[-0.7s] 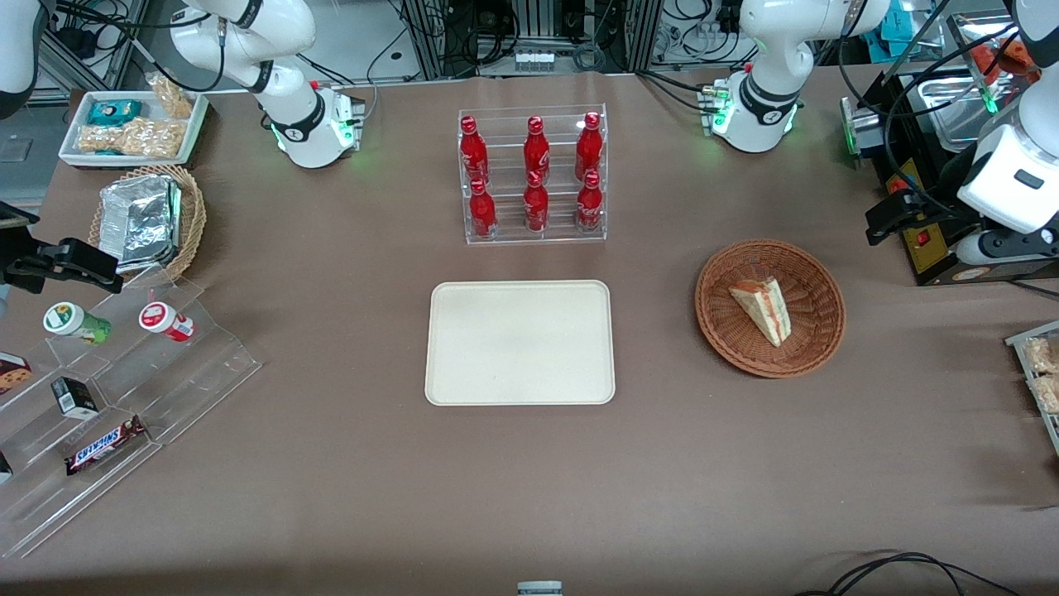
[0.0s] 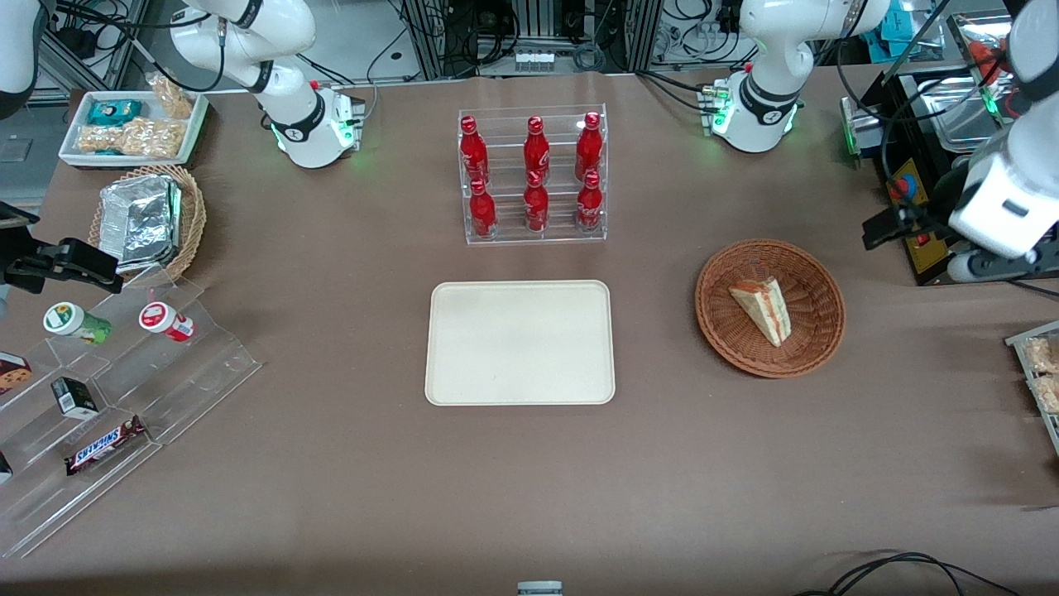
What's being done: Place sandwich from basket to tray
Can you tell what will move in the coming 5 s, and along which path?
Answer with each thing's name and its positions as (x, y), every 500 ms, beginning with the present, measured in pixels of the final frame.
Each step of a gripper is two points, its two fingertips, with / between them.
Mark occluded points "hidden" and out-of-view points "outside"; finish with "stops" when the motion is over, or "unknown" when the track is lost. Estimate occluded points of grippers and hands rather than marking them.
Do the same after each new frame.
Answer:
triangular sandwich: (763, 310) (763, 310) (763, 310) (765, 314) (767, 320) (712, 327) (617, 334) (553, 341) (533, 348) stops
gripper: (869, 243)/(933, 233) (816, 302)/(862, 280) (757, 304)/(792, 277) (750, 308)/(783, 281) (756, 303)/(770, 292) (727, 292)/(736, 290) (610, 292)/(618, 292) (551, 312)/(558, 313) (528, 324)/(536, 324) (520, 333)/(554, 327) (549, 324)/(599, 308)

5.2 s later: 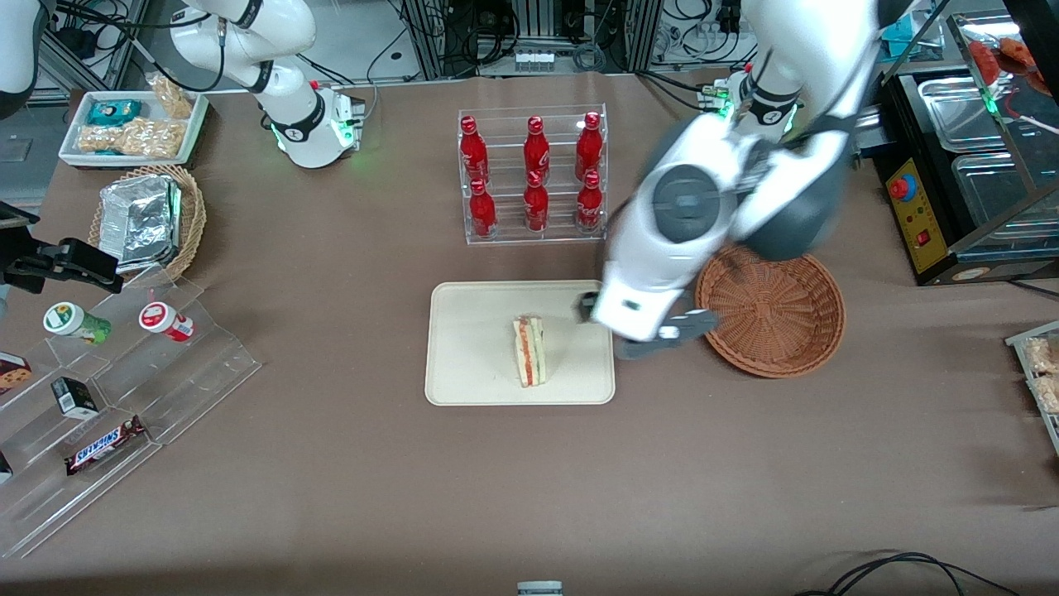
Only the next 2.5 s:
gripper: (595, 318)/(647, 298) (821, 268)/(881, 248) (882, 242)/(943, 223) (863, 238)/(928, 221) (820, 247)/(885, 234) (818, 244)/(883, 232)

